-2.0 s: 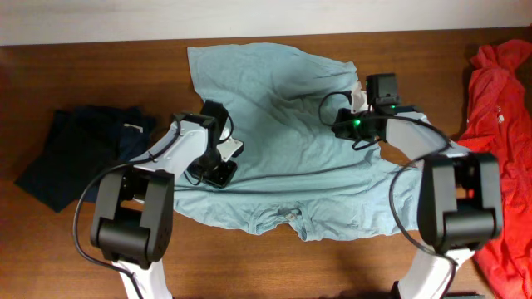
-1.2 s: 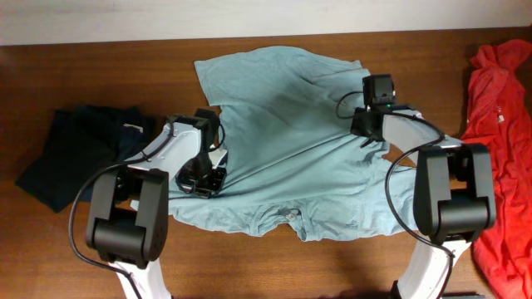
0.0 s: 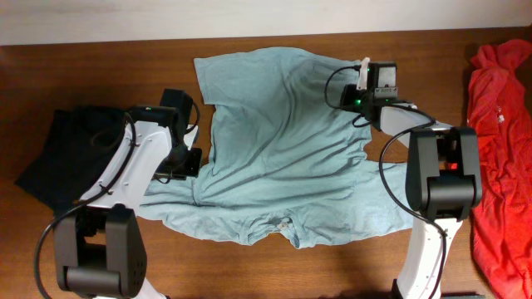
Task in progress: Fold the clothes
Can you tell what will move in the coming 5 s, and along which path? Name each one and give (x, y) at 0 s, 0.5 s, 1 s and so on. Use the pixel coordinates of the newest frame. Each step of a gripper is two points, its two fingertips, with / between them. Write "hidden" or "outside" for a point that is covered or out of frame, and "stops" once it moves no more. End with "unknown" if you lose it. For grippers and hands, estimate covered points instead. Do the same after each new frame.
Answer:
light blue t-shirt: (287, 156) (328, 150) (345, 148) (345, 148) (329, 141) (308, 135) (293, 133) (292, 133) (290, 136) (288, 148) (288, 148)
robot's left gripper: (182, 177)/(182, 177) (182, 176)/(182, 176) (192, 166)/(195, 166) (212, 159)/(212, 159) (207, 126)/(207, 126) (127, 86)/(127, 86) (131, 67)/(133, 66) (148, 65)/(148, 65) (119, 51)/(119, 51) (120, 51)/(120, 51) (122, 69)/(125, 69)
robot's right gripper: (344, 94)/(349, 94) (422, 114)/(425, 115) (428, 107)/(439, 113) (406, 89)/(418, 94) (404, 98)/(414, 103) (396, 109)/(406, 114) (372, 146)/(385, 150) (323, 185)/(324, 185) (303, 195)/(303, 195) (303, 260)/(303, 260) (266, 216)/(266, 216)

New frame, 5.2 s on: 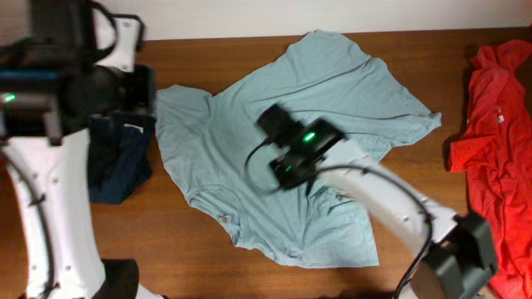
light blue t-shirt: (288, 148) (288, 148) (288, 148) (287, 149) (283, 153) (281, 156) (280, 156) (284, 157) (292, 160) (298, 162) (298, 162)
robot's left gripper: (144, 88)/(147, 88) (242, 175)/(245, 177) (252, 227)/(259, 230) (251, 238)/(251, 238) (207, 242)/(207, 242) (174, 231)/(174, 231) (160, 224)/(160, 224) (160, 224)/(160, 224) (164, 207)/(165, 206) (188, 147)/(190, 147) (195, 125)/(196, 125)
robot's right gripper: (286, 178)/(291, 175) (351, 140)/(366, 142) (378, 132)/(395, 137) (378, 134)/(395, 138) (373, 124)/(394, 129) (394, 118)/(413, 125) (397, 137)/(397, 137) (427, 168)/(427, 168) (454, 192)/(454, 192) (431, 99)/(431, 99) (367, 101)/(368, 102)

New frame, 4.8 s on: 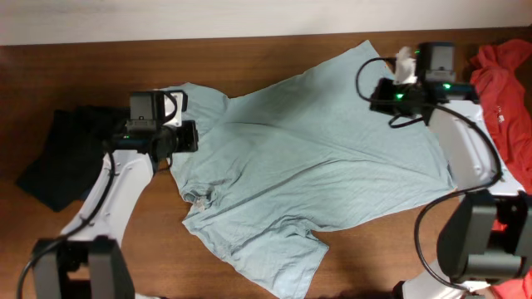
light blue t-shirt: (298, 162) (298, 162) (283, 150) (272, 140) stops
robot's left gripper: (189, 133)/(191, 132) (201, 127)/(201, 127) (202, 88)/(202, 88) (178, 68)/(182, 68) (170, 71)/(180, 70) (197, 63)/(209, 66) (206, 177)/(220, 180) (214, 232)/(225, 232) (211, 239)/(228, 237) (203, 238)/(225, 235) (208, 238)/(221, 236)
robot's right gripper: (372, 97)/(372, 97) (367, 111)/(367, 111) (367, 118)/(367, 118) (371, 125)/(372, 125) (397, 148)/(413, 158) (402, 164)/(417, 174) stops

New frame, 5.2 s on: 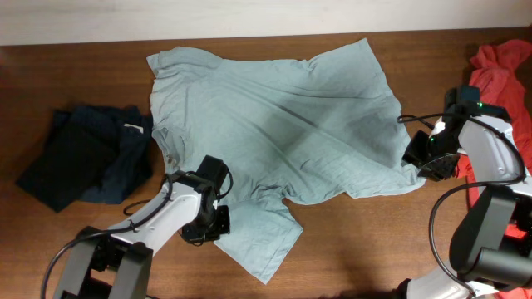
light blue t-shirt: (272, 140) (273, 148) (270, 150) (276, 157) (283, 162) (285, 163) (285, 164) (285, 164) (285, 164) (285, 164) (288, 160)
robot's left gripper: (214, 237)/(214, 237) (189, 254)/(189, 254) (174, 246)/(174, 246) (174, 246)/(174, 246) (174, 245)/(174, 245) (163, 238)/(179, 230) (185, 253)/(200, 246) (185, 282)/(205, 271) (194, 279)/(197, 277) (195, 276)/(195, 276) (193, 237)/(193, 237)
robot's right gripper: (402, 163)/(418, 174) (404, 161)/(417, 169) (394, 177)/(408, 188) (415, 211)/(416, 211) (425, 225)/(425, 225) (429, 208)/(439, 219) (426, 207)/(439, 221) (426, 205)/(439, 219) stops

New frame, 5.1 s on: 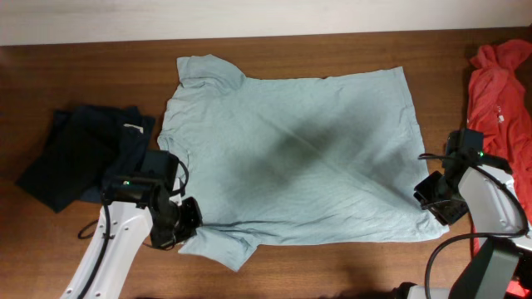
robot's left gripper: (193, 234)/(193, 234) (185, 192)/(185, 192) (181, 172)/(181, 172) (167, 168)/(187, 159) (169, 175)/(191, 169) (169, 172)/(191, 167) stops
robot's right gripper: (424, 204)/(437, 217) (423, 203)/(436, 217) (423, 203)/(436, 217) (423, 203)/(436, 217) (404, 208)/(418, 221) (409, 221)/(421, 236) (424, 220)/(441, 245) (421, 223)/(436, 249) (420, 224)/(433, 249) (421, 241)/(425, 247) (443, 226)/(445, 230)

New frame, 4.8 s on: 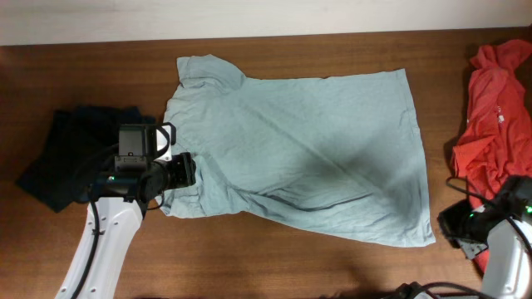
light blue t-shirt: (295, 151) (295, 151) (295, 151) (294, 150) (292, 147) (291, 144) stops
robot's left gripper: (168, 169)/(192, 165) (167, 167)/(193, 162) (167, 167)/(193, 162) (167, 167)/(193, 162) (167, 166)/(193, 162) (167, 166)/(193, 161) (172, 175)/(198, 172) (196, 204)/(218, 201) (199, 209)/(217, 204) (210, 205)/(210, 205) (202, 180)/(202, 180)
robot's right gripper: (441, 228)/(443, 231) (432, 223)/(444, 243) (422, 232)/(431, 250) (428, 237)/(430, 240) (445, 226)/(446, 226) (452, 202)/(453, 202) (435, 185)/(435, 186) (435, 185)/(435, 186) (435, 185)/(435, 186) (435, 185)/(435, 186) (432, 180)/(432, 181)

